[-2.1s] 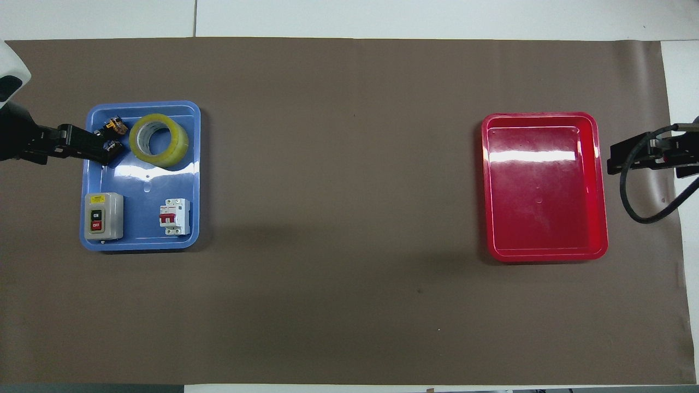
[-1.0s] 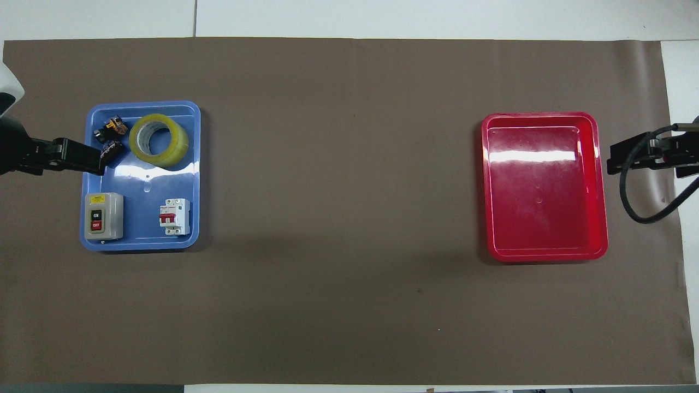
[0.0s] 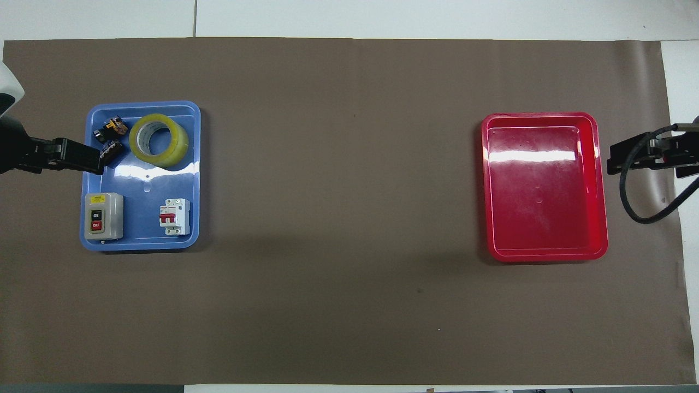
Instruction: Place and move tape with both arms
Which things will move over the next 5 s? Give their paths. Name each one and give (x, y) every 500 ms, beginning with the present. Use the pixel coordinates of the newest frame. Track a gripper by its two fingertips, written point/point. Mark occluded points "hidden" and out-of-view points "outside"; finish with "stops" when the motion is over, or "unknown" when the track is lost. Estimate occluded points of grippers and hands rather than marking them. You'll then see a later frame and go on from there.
robot's left gripper: (96, 166)/(37, 165) (96, 162)/(37, 161) (96, 162)/(37, 161) (95, 162)/(36, 161) (95, 161)/(36, 161) (94, 160)/(35, 160) (121, 137)/(68, 136) (135, 125)/(92, 128) (147, 127)/(108, 130) (144, 134)/(116, 137) (139, 138)/(130, 139)

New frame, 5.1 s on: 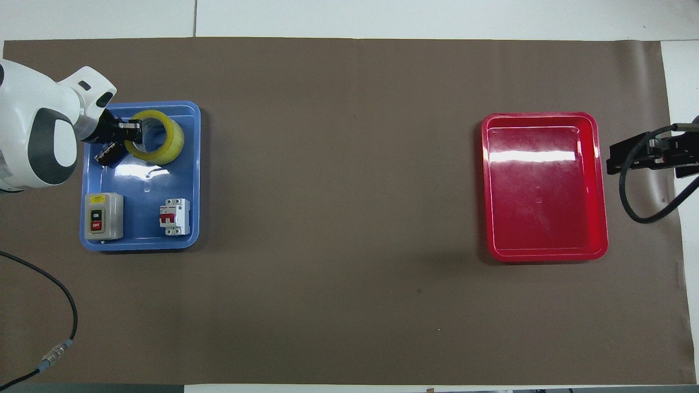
yellow tape roll: (155, 136) (175, 137) (265, 152) (321, 171) (332, 174) stops
robot's left gripper: (136, 137)/(128, 138) (155, 137)/(145, 139) (251, 153)/(242, 156) (307, 175)/(298, 178) (315, 177)/(307, 179) (324, 168)/(288, 179) (242, 160)/(196, 168) (140, 159)/(88, 164) (83, 153)/(22, 157) (81, 162)/(20, 164) (81, 164)/(20, 166)
robot's right gripper: (678, 170)/(613, 167) (678, 170)/(613, 167) (678, 170)/(613, 167) (678, 170)/(613, 167) (678, 170)/(613, 167) (678, 170)/(613, 167) (673, 170)/(609, 166) (525, 157)/(473, 158) (406, 165)/(362, 172) (376, 165)/(338, 175) (368, 168)/(333, 179)

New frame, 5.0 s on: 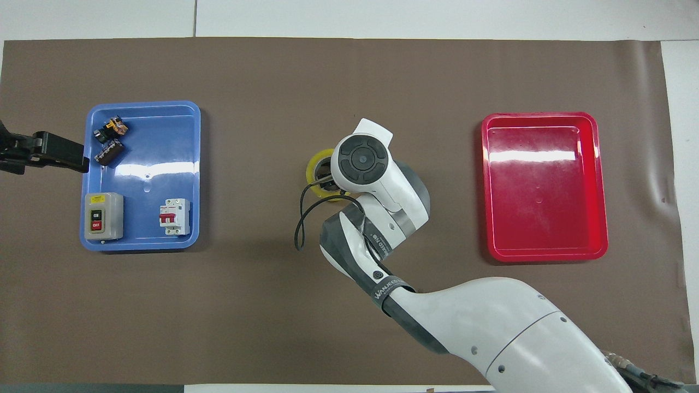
yellow tape roll: (331, 175) (333, 180) (380, 165) (433, 149) (531, 150) (543, 168) (538, 180) (540, 186) stops
robot's right gripper: (368, 168)/(333, 179) (359, 172)/(347, 176) (378, 166)/(369, 169) (463, 147)/(452, 150) (556, 140)/(546, 144) (568, 155)/(559, 159) (558, 171)/(550, 175) (561, 176)/(552, 180) (576, 158)/(544, 168) (614, 145)/(563, 147) (691, 161)/(629, 152)

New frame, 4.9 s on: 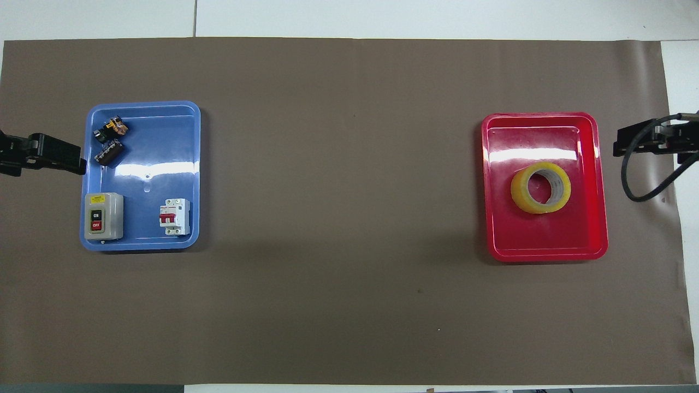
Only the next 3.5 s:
robot's right gripper: (679, 155)/(618, 149) (697, 172)/(635, 161) (695, 174)/(632, 165) (694, 175)/(629, 170) (687, 167)/(621, 167) stops

